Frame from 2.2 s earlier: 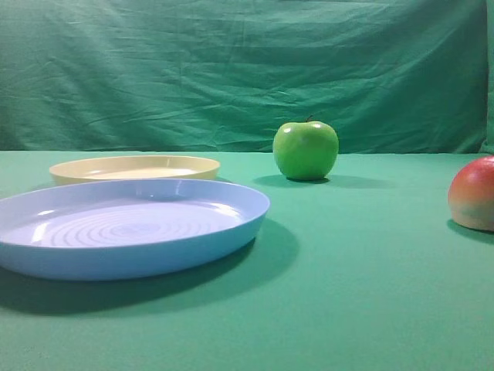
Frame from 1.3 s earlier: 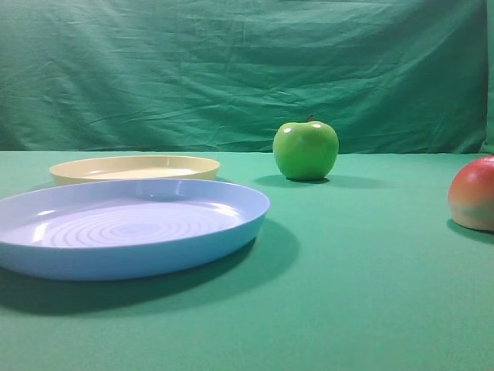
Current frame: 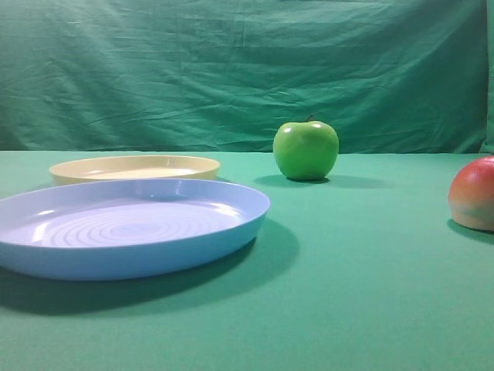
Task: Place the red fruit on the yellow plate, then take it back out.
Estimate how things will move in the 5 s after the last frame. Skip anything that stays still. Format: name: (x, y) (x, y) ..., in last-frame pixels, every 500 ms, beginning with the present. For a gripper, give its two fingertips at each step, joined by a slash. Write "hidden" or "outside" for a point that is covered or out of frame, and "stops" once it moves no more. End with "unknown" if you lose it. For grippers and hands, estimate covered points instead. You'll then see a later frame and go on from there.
red fruit: (489, 193) (489, 193) (489, 193) (489, 193) (489, 193) (490, 193) (491, 192) (401, 149) (270, 87) (183, 119) (152, 154)
black robot gripper: outside outside outside outside outside (477, 159)/(492, 154) (476, 203)/(492, 192) (385, 170)/(409, 159) (252, 101)/(284, 92) (166, 130)/(200, 123) (124, 167)/(178, 157)

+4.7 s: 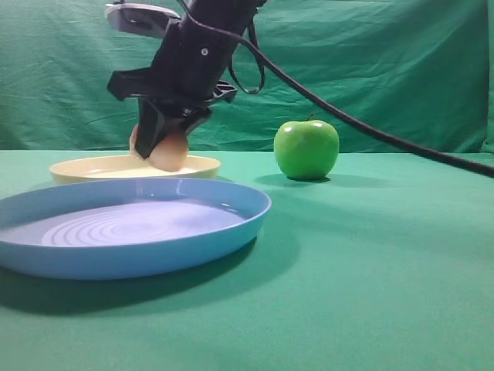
red fruit: (159, 147) (148, 158) stops
black robot gripper: (143, 158)/(176, 151) (115, 172)/(179, 161) outside outside outside outside outside outside outside outside outside

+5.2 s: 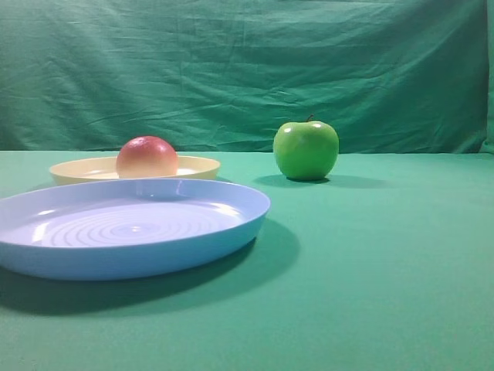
red fruit: (147, 159) (147, 159) (147, 159) (147, 159) (147, 159) (147, 159) (147, 159) (148, 159) (153, 160) hidden (452, 0)
black robot gripper: outside outside outside outside outside outside (114, 104)/(180, 117) (113, 160)/(170, 157) (127, 175)/(171, 164) outside outside

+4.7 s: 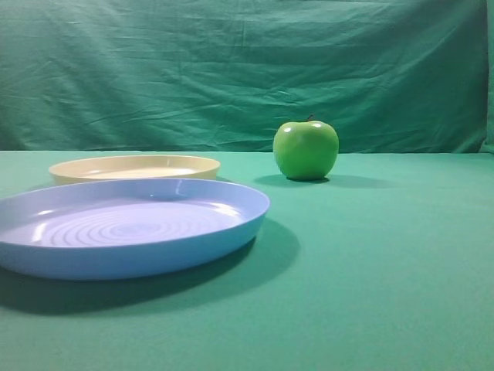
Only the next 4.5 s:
red fruit: hidden (452, 0) (492, 130) (492, 175) (492, 195) stops
black robot gripper: outside outside (485, 155)/(492, 145) (457, 184)/(492, 176) outside outside outside outside outside outside

